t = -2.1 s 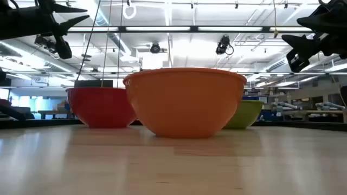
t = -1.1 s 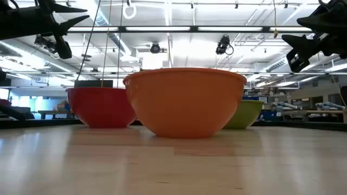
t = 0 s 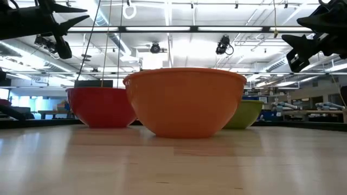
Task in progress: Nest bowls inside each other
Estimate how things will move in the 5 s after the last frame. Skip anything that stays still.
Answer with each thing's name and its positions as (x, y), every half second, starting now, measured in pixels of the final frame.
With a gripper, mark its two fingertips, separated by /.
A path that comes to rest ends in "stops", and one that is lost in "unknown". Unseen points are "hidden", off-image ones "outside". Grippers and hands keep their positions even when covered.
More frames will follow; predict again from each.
orange bowl: (184, 102) (184, 102) (184, 102) (184, 102) (184, 102) (184, 102) (184, 102) (174, 92) (148, 67) (121, 43) (116, 79)
robot's left gripper: (89, 15)/(87, 10) (89, 15)/(87, 10) (88, 17)/(87, 13) (88, 19)/(87, 15) (87, 17)/(86, 13) (91, 24)/(90, 20) (98, 39)/(97, 32) (106, 41)/(106, 28) (106, 37)/(107, 25) (96, 23)/(100, 14) (73, 36)/(80, 29)
robot's right gripper: (297, 24)/(283, 39) (297, 24)/(283, 39) outside/(279, 11) (272, 18)/(268, 33) (239, 36)/(243, 48) (224, 69)/(235, 80) (216, 81)/(234, 96) (218, 92)/(236, 107) (196, 81)/(197, 82) (148, 63)/(148, 64) (142, 85)/(143, 86)

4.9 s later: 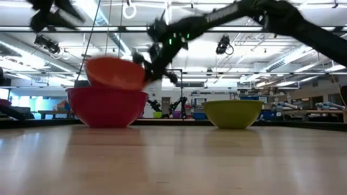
large red bowl: (107, 107) (115, 107) (113, 107) stops
orange bowl: (115, 78) (116, 85) (115, 100) hidden hidden hidden hidden hidden hidden hidden hidden
green bowl: (233, 114) (233, 114) (233, 114) (233, 114) (233, 114) (233, 114) (211, 104) (170, 69) (124, 73) hidden hidden
robot's left gripper: (79, 34)/(85, 26) (72, 37)/(79, 31) (72, 38)/(79, 31) (72, 40)/(79, 33) (80, 48)/(88, 42) (95, 53)/(103, 47) (97, 59)/(106, 54) (103, 44)/(112, 38) (104, 27)/(112, 22) (90, 39)/(98, 34) (80, 38)/(83, 28)
robot's right gripper: (143, 84)/(144, 85) (140, 83)/(141, 84) (135, 81)/(143, 87) (180, 73)/(188, 74) (224, 82)/(234, 83) (253, 104)/(264, 104) (230, 99)/(231, 99) (191, 58)/(191, 59) (147, 72)/(149, 73) (135, 86)/(141, 90) (159, 56)/(165, 61)

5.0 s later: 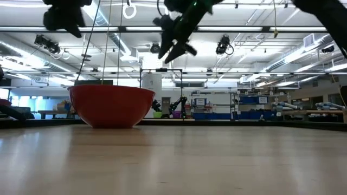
teal bowl: hidden hidden hidden hidden hidden hidden (49, 64) (108, 78) hidden hidden hidden
robot's left gripper: (80, 38)/(83, 28) outside outside outside outside outside (79, 67)/(79, 66) (102, 81)/(102, 81) (105, 96)/(108, 95) (104, 72)/(110, 70) (98, 93)/(102, 92)
robot's right gripper: (159, 56)/(165, 61) (194, 32)/(200, 40) (216, 43)/(226, 52) (220, 38)/(231, 48) (215, 45)/(224, 54) (216, 45)/(226, 54) (255, 50)/(262, 54) (273, 58)/(280, 61) (323, 48)/(329, 54) outside outside

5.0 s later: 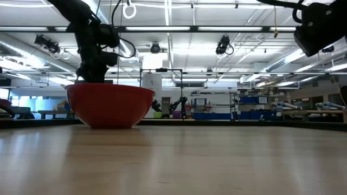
small pink bowl: hidden (334, 125) (256, 122) (209, 121) (208, 121) (203, 121) (198, 121) (187, 118) (153, 106) (118, 94) hidden
robot's left gripper: (98, 93)/(102, 92) (102, 87)/(106, 84) (101, 48)/(105, 43) (88, 44)/(93, 37) (102, 32)/(107, 23) (103, 31)/(107, 22) (103, 32)/(107, 25) (103, 32)/(107, 25) (103, 34)/(109, 27) stops
robot's right gripper: outside (329, 97)/(329, 98) (166, 48)/(166, 48) (211, 75)/(216, 81) (222, 99)/(229, 110) (210, 106)/(211, 106) (206, 104)/(214, 112) (207, 114)/(214, 122) (153, 57)/(154, 58) (129, 82)/(130, 83) (126, 85)/(132, 90)

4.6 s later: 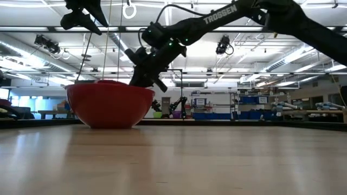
robot's left gripper: (101, 35)/(107, 28) (99, 36)/(105, 29) (101, 33)/(106, 26) outside (137, 16)/(137, 15) (109, 19)/(109, 19) (97, 29)/(97, 29) (96, 36)/(96, 36) (92, 34)/(92, 34) stops
robot's right gripper: (128, 88)/(129, 89) (129, 83)/(136, 89) (148, 63)/(153, 68) (177, 8)/(178, 8) (220, 5)/(220, 6) (260, 4)/(260, 4) (272, 25)/(272, 25) (277, 31)/(277, 31) (278, 33)/(277, 35) stops

